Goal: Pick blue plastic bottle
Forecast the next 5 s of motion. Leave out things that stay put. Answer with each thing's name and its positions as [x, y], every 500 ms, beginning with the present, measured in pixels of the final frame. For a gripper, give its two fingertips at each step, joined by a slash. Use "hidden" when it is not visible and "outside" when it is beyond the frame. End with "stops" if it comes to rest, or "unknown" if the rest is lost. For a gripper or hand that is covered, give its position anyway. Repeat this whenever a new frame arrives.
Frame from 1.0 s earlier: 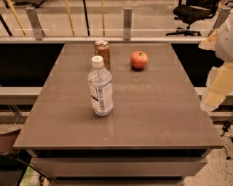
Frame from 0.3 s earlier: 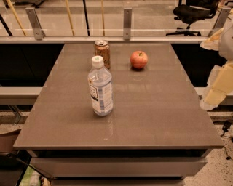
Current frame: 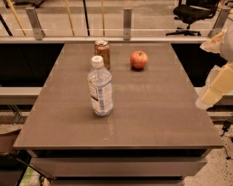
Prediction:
robot gripper: [201, 46]/[199, 105] [196, 53]/[190, 108] [183, 59]/[177, 111] [173, 63]/[167, 113] [165, 65]/[159, 112] [157, 67]/[150, 111] [144, 67]/[137, 109] [133, 66]/[126, 108] [124, 65]/[119, 108] [119, 66]/[112, 109] [115, 68]/[104, 109]

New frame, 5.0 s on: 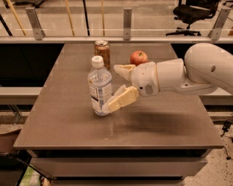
clear plastic bottle with blue-white label: [100, 88] [100, 88] [100, 88] [100, 86] [99, 85] [99, 84] [99, 82] [100, 77] [102, 68] [102, 57] [101, 46]
robot gripper: [115, 68]/[104, 109] [110, 68]/[98, 107] [104, 70]/[92, 103] [97, 75]/[91, 95] [96, 75]/[90, 94] [96, 74]/[90, 92] [96, 72]/[90, 89] [97, 67]/[91, 85] [99, 58]/[93, 76] [98, 48]/[92, 66] [96, 37]/[91, 57]

